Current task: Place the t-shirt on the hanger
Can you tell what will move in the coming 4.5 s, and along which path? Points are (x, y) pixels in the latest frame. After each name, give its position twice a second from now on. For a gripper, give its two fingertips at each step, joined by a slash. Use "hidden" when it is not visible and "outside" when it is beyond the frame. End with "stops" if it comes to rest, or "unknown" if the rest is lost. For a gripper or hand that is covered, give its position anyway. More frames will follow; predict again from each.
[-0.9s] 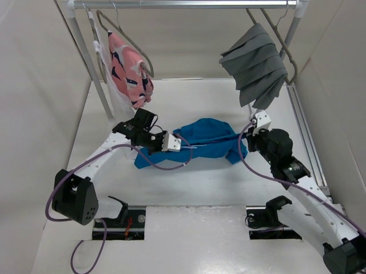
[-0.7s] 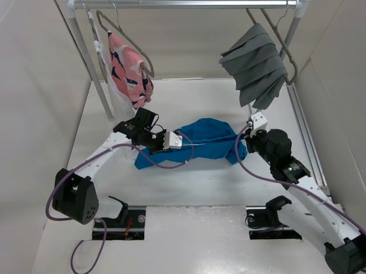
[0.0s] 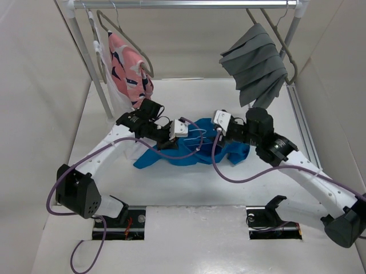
blue t-shirt: (196, 145) (196, 144) (213, 143) (222, 121) (223, 95) (230, 73) (226, 70) (228, 79) (230, 82) (232, 82)
light blue wire hanger: (199, 140) (202, 139) (219, 128) (228, 105) (234, 59) (242, 32) (242, 31) (242, 40) stops
robot's left gripper: (179, 147)/(179, 148) (181, 145)/(181, 146) (170, 124)/(172, 144) (167, 121)/(171, 141) (153, 117)/(165, 135) (153, 122)/(165, 140) (153, 125)/(165, 142) (152, 127)/(164, 145) (146, 141)/(160, 157) (136, 140)/(152, 152)
robot's right gripper: (205, 136)/(210, 121) (204, 138)/(204, 138) (222, 126)/(222, 126) (229, 96)/(229, 96) (240, 56)/(240, 56) (252, 27)/(252, 27) (246, 31)/(246, 31) (239, 62)/(263, 49) (238, 119)/(259, 103) (240, 163)/(258, 154)

